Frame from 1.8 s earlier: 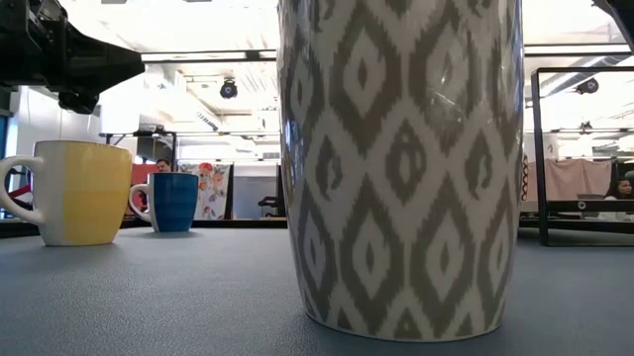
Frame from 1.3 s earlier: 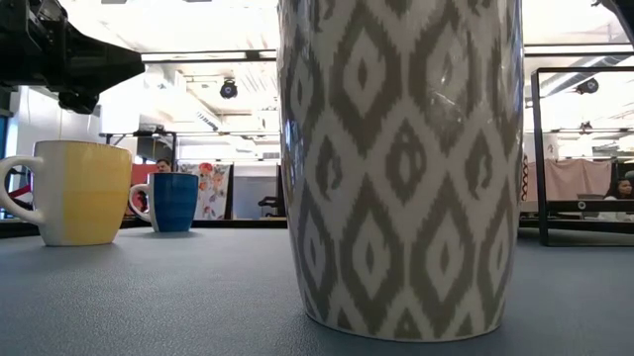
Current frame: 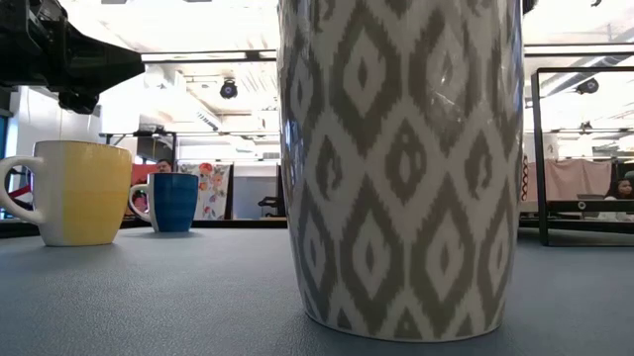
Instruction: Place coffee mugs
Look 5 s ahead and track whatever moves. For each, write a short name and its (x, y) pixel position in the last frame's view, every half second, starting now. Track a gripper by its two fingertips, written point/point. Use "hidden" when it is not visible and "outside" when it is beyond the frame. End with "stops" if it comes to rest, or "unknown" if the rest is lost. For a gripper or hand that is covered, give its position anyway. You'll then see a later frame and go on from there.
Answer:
robot's right gripper: (518, 19)/(516, 27) outside outside outside outside outside outside outside outside (440, 25)/(440, 25) (453, 104)/(453, 104)

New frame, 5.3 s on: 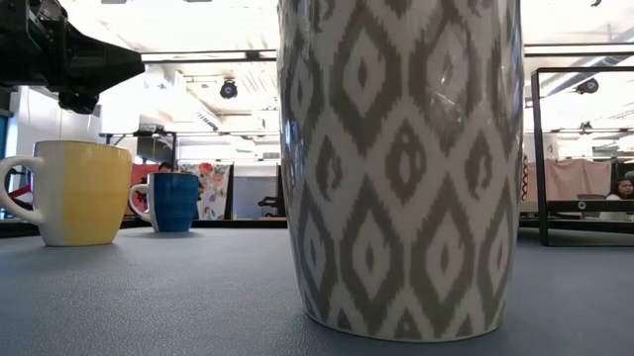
orange mug: hidden (535, 152) (535, 157) (534, 166) (534, 170) (535, 171) (541, 171) (545, 171) (537, 172) (530, 173) (530, 174)
robot's right gripper: (473, 111)/(473, 112) (524, 129)/(524, 129) (545, 147)/(545, 147) (536, 153)/(536, 153) (530, 150)/(536, 149) (510, 136)/(516, 137) (522, 154)/(527, 154) (527, 159)/(529, 158) (519, 159)/(520, 159) stops

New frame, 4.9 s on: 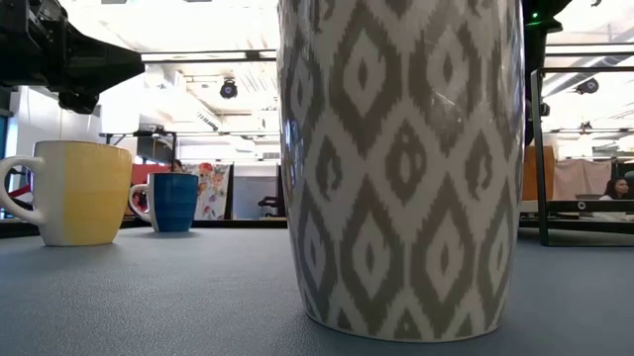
robot's left gripper: (141, 66)/(138, 59) (141, 66)/(138, 59) (141, 66)/(138, 59) (141, 66)/(138, 59) (141, 66)/(138, 59) (141, 66)/(138, 59) (141, 66)/(138, 59) (141, 65)/(138, 59) (141, 56)/(139, 49) (147, 52)/(145, 43) (174, 49)/(175, 42)
robot's right gripper: (516, 159)/(518, 158) (515, 151)/(518, 150) (510, 140)/(513, 141) (522, 148)/(525, 148) (524, 148)/(527, 147) (501, 133)/(505, 133) (437, 90)/(439, 93) (406, 63)/(408, 68) (404, 68)/(405, 73) (404, 68)/(405, 73) (399, 65)/(401, 69)

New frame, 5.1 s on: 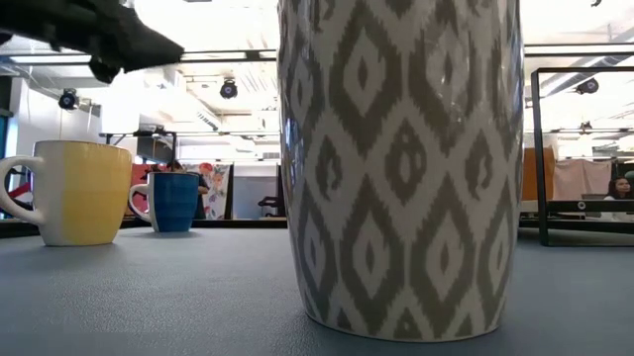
robot's left gripper: (181, 60)/(184, 55) (241, 101)/(242, 99) (300, 136)/(301, 137) (338, 167)/(339, 168) (339, 183)/(341, 183) (352, 170)/(352, 170) (345, 171)/(344, 171) (350, 167)/(349, 166) (358, 164)/(360, 160) (356, 171)/(360, 168) (366, 184)/(367, 184)
robot's right gripper: (399, 65)/(401, 69) (408, 73)/(410, 78) (431, 88)/(434, 95) (464, 104)/(467, 110) stops

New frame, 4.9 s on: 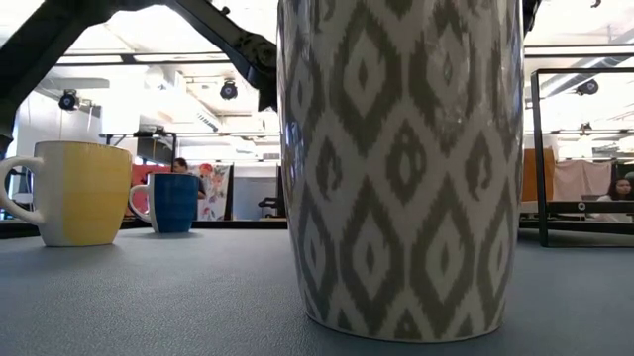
blue and white mug: (168, 202) (168, 202) (168, 202) (168, 202) (168, 202) (168, 202) (168, 202) (168, 202) (163, 199) (167, 201) (185, 197)
robot's left gripper: (360, 191)/(363, 190) (384, 186)/(384, 186) (393, 194)/(393, 194) (389, 193)/(390, 192) (386, 158)/(387, 156) (329, 157)/(330, 154) (234, 159)/(237, 159) (193, 166)/(197, 169) (177, 177)/(180, 180) (184, 180)/(187, 182) (192, 188)/(194, 189)

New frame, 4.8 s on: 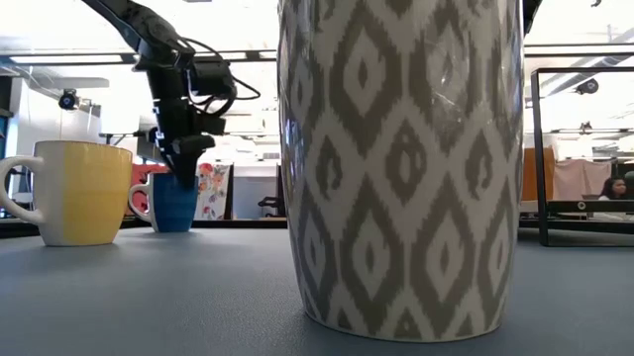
blue and white mug: (168, 202) (211, 189) (253, 180) (287, 185) (308, 188) hidden hidden hidden hidden hidden hidden
robot's left gripper: (186, 187)/(189, 190) (214, 179)/(214, 179) (264, 163)/(264, 163) (300, 169)/(300, 169) (320, 169)/(320, 169) (338, 175)/(338, 175) (344, 175)/(344, 175) (347, 178)/(347, 178) (348, 163)/(350, 162) (325, 145)/(327, 142) (279, 101)/(273, 93)

